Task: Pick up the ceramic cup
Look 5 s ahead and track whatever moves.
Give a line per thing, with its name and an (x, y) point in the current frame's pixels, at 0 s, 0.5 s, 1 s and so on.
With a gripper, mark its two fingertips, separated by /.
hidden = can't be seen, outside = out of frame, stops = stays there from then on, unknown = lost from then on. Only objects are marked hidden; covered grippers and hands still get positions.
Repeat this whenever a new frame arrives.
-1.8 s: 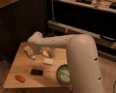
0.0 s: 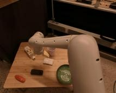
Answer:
robot's right gripper: (47, 57)/(31, 56) (47, 57)/(31, 56) (47, 57)/(32, 56) (48, 58)/(32, 57) (48, 58)/(33, 57) (49, 58)/(33, 57) (49, 58)/(34, 57) (49, 58)/(34, 58) (49, 58)/(34, 57) (49, 56)/(34, 55) (52, 53)/(37, 52)

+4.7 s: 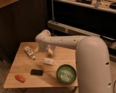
robot's right gripper: (50, 55)/(35, 54) (54, 53)/(39, 51) (62, 55)/(47, 51) (71, 58)/(56, 52) (75, 60)/(60, 52) (69, 57)/(55, 50) (70, 55)/(56, 49) (67, 53)/(54, 48) (66, 52)/(52, 48) (66, 52)/(52, 48) (66, 52)/(52, 49)

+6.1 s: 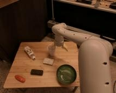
pale lavender cup: (51, 50) (52, 50) (52, 50) (52, 50) (52, 50) (52, 50) (52, 50) (54, 51) (55, 52) (56, 51) (56, 50)
robot's right gripper: (65, 51)/(51, 50) (65, 51)/(50, 50) (65, 51)/(51, 50) (65, 50)/(51, 50) (65, 50)/(51, 50) (65, 49)/(52, 48) (62, 51)/(53, 50) (59, 51)/(57, 51) (59, 49)/(58, 49) (58, 48)/(57, 48) (59, 47)/(57, 47)

